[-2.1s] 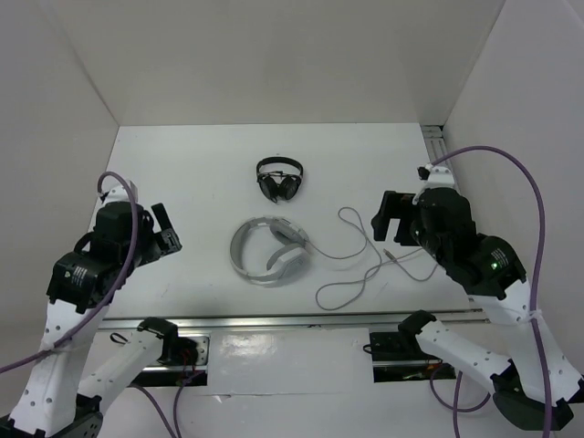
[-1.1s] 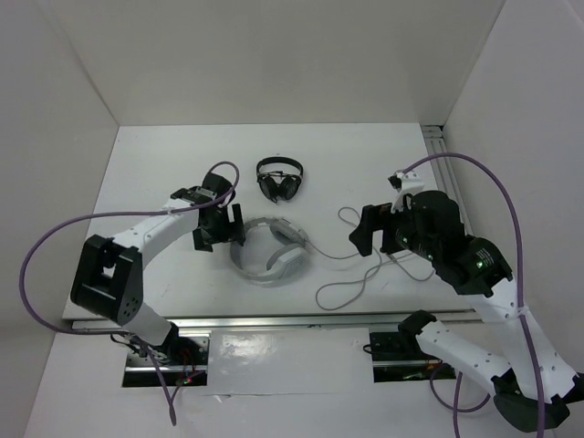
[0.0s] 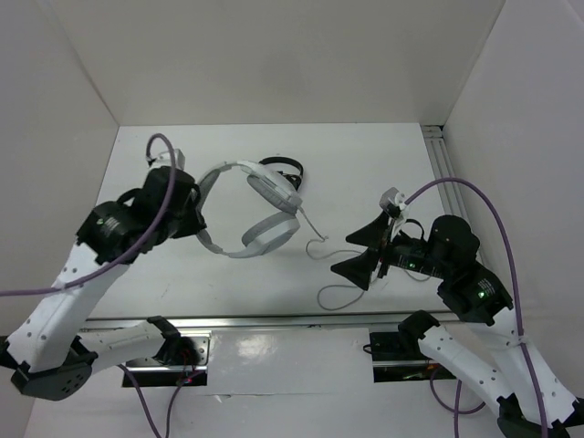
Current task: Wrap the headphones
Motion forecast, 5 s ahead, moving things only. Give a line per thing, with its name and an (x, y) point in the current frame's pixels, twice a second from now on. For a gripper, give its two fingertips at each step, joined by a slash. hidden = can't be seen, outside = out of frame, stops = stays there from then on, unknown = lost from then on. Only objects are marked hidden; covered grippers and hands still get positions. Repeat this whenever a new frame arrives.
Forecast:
white headphones with grey cable: (250, 209) (241, 204) (241, 198) (241, 191) (245, 195) (253, 214) (225, 195) (224, 184) (215, 186) (221, 199) (233, 211)
robot's left gripper: (201, 219)/(202, 219) (188, 206)/(189, 206) (192, 203)/(192, 203) (188, 195)/(189, 195) (192, 192)/(193, 192) (218, 236)/(219, 236) (216, 236)/(216, 235) (204, 213)/(204, 213) (189, 220)/(190, 220) (182, 228)/(182, 227) (193, 226)/(193, 226)
robot's right gripper: (330, 264)/(344, 238) (317, 253)/(323, 221) (309, 261)/(316, 235) (308, 250)/(312, 242) (319, 240)/(319, 240) (301, 212)/(301, 212) (256, 239)/(256, 239) (230, 259)/(230, 259) (222, 273)/(222, 272) (202, 279)/(202, 277) (211, 298)/(205, 288)

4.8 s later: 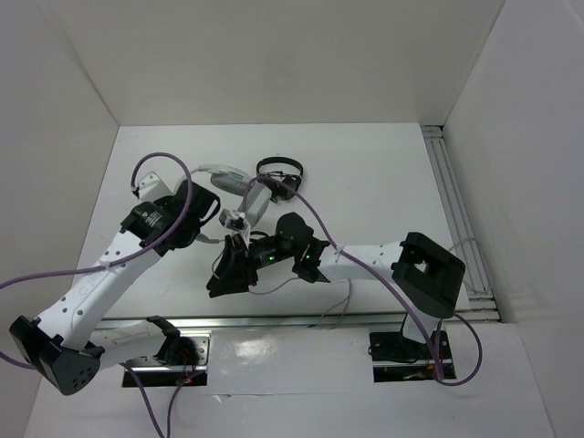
white headphones with grey cable: (226, 201) (242, 224) (253, 237) (271, 250) (283, 253) (275, 256) (270, 237) (250, 184) (243, 174) (228, 136) (209, 147)
robot's left gripper: (185, 227)/(186, 227) (197, 230)/(198, 230) (214, 245)/(215, 244) (233, 248)/(234, 248) (244, 245)/(245, 245) (231, 248)/(232, 249) (227, 228)/(228, 228) (198, 185)/(199, 185) (194, 179)/(195, 179) (190, 160)/(191, 160) (171, 170)/(172, 169)
robot's right gripper: (208, 295)/(206, 288) (212, 275)/(209, 267) (248, 248)/(248, 248) (281, 209)/(281, 209) (298, 200)/(298, 200) (287, 188)/(296, 178) (258, 217)/(266, 203) (252, 233)/(254, 229) (241, 269)/(242, 266) (212, 327)/(210, 314) (208, 327)/(208, 326)

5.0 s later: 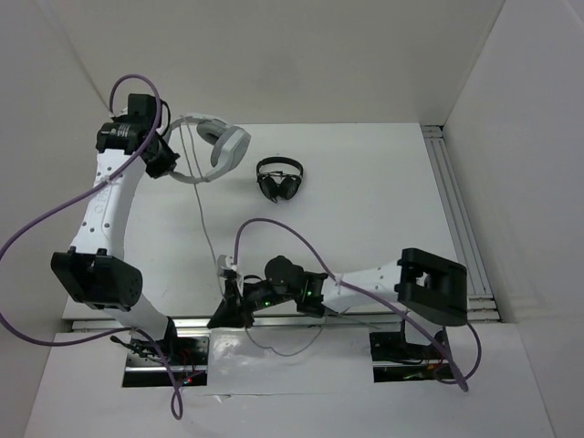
white headphones with grey cable: (208, 148) (212, 177) (236, 227) (251, 235) (261, 227) (262, 184) (248, 162) (229, 154) (221, 168) (227, 204) (254, 216)
robot's left gripper: (168, 170)/(169, 170) (171, 193)/(172, 193) (194, 226)/(195, 226) (211, 231)/(211, 231) (219, 210)/(219, 210) (213, 179)/(214, 179) (195, 135)/(196, 135) (191, 174)/(191, 173) (178, 186)/(179, 186) (185, 214)/(185, 214) (212, 218)/(213, 218)
robot's right gripper: (208, 326)/(208, 326) (209, 288)/(209, 288) (272, 191)/(272, 191) (300, 169)/(300, 168) (278, 174)/(280, 171) (244, 222)/(248, 212) (243, 267)/(244, 266) (215, 288)/(215, 288) (218, 289)/(218, 289) (247, 231)/(247, 231) (278, 192)/(280, 190)

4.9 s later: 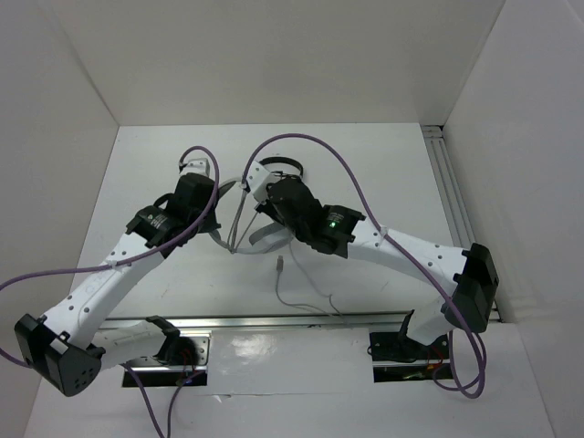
white headphones with grey cable: (253, 216) (258, 214) (263, 214) (277, 221) (284, 221) (265, 265) (257, 248) (264, 234) (267, 225) (265, 205) (245, 151)
robot's left gripper: (211, 218)/(211, 218) (212, 214)/(213, 214) (211, 214)/(211, 214) (232, 219)/(233, 219) (241, 218)/(242, 219) (229, 247)/(229, 247) (215, 233)/(215, 233) (219, 217)/(220, 218) (222, 214)/(223, 215) (220, 201)/(221, 201) (198, 161)/(198, 161)
robot's right gripper: (277, 195)/(278, 193) (283, 187)/(286, 183) (281, 187)/(281, 187) (290, 187)/(293, 184) (301, 182)/(304, 178) (322, 149)/(336, 142) (308, 200)/(326, 185) (281, 223)/(296, 205) (265, 211)/(279, 195) (259, 215)/(260, 214) (250, 256)/(250, 256)

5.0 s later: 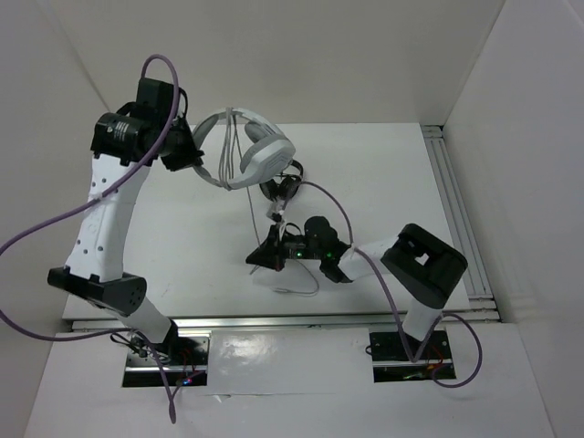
white headphones with grey cable: (244, 149) (227, 194) (231, 224) (239, 229) (242, 242) (241, 236) (242, 225) (245, 212) (246, 193) (249, 189) (238, 218)
robot's left gripper: (199, 161)/(200, 161) (186, 202)/(187, 201) (186, 225)/(187, 225) (208, 224)/(209, 223) (197, 233)/(197, 233) (193, 229)/(194, 229) (193, 212)/(194, 212) (199, 208)/(200, 208) (188, 198)/(189, 198) (200, 199)/(201, 199) (193, 223)/(194, 223)
robot's right gripper: (246, 260)/(246, 260) (212, 296)/(212, 296) (235, 244)/(235, 244) (263, 196)/(267, 192) (285, 167)/(292, 163) (276, 203)/(295, 187) (267, 233)/(278, 213) (246, 248)/(253, 236) (249, 258)/(249, 258) (225, 298)/(225, 298) (220, 306)/(220, 306)

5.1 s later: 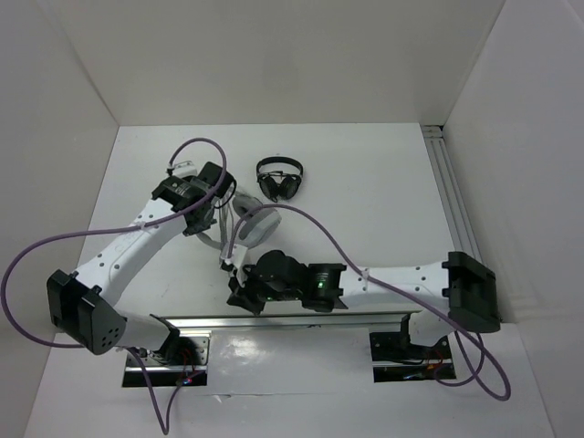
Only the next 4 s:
white headphones with grey cable: (237, 221) (268, 250) (271, 267) (268, 278) (282, 251) (285, 231) (284, 232) stops
robot's left gripper: (193, 227)/(194, 227) (235, 240)/(236, 240) (239, 249)/(240, 250) (235, 260)/(236, 260) (248, 240)/(248, 241) (253, 228)/(253, 228) (247, 236)/(253, 235) (237, 238)/(251, 234) (191, 200)/(223, 191)
robot's right gripper: (227, 302)/(227, 302) (266, 270)/(266, 270) (281, 261)/(284, 254) (285, 256)/(295, 240) (286, 234)/(313, 211) (289, 243)/(321, 219) (286, 253)/(316, 228) (280, 255)/(309, 229) (291, 235)/(323, 212)

